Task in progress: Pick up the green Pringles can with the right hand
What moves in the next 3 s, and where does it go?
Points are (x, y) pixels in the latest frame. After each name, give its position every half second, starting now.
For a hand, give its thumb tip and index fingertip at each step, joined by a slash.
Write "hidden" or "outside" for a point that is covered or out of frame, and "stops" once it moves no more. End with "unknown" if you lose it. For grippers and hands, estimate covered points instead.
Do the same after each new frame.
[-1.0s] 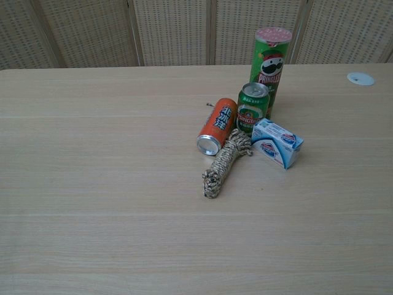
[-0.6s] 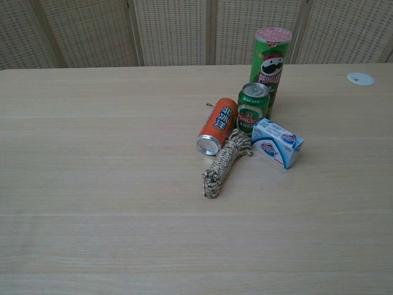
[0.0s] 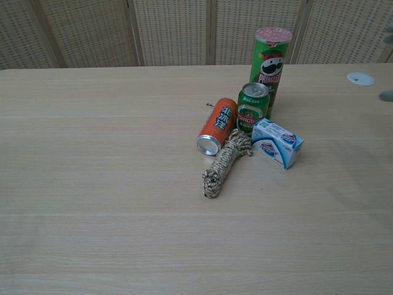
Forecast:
green Pringles can: (268, 74) (268, 74) (268, 74) (268, 74) (266, 74) (264, 62) (251, 16)
right robot hand: (379, 96)/(386, 29) (322, 82)/(334, 45) (281, 68)/(297, 38) (252, 60)/(267, 36) (248, 56)/(261, 38) (251, 37)/(264, 20) outside

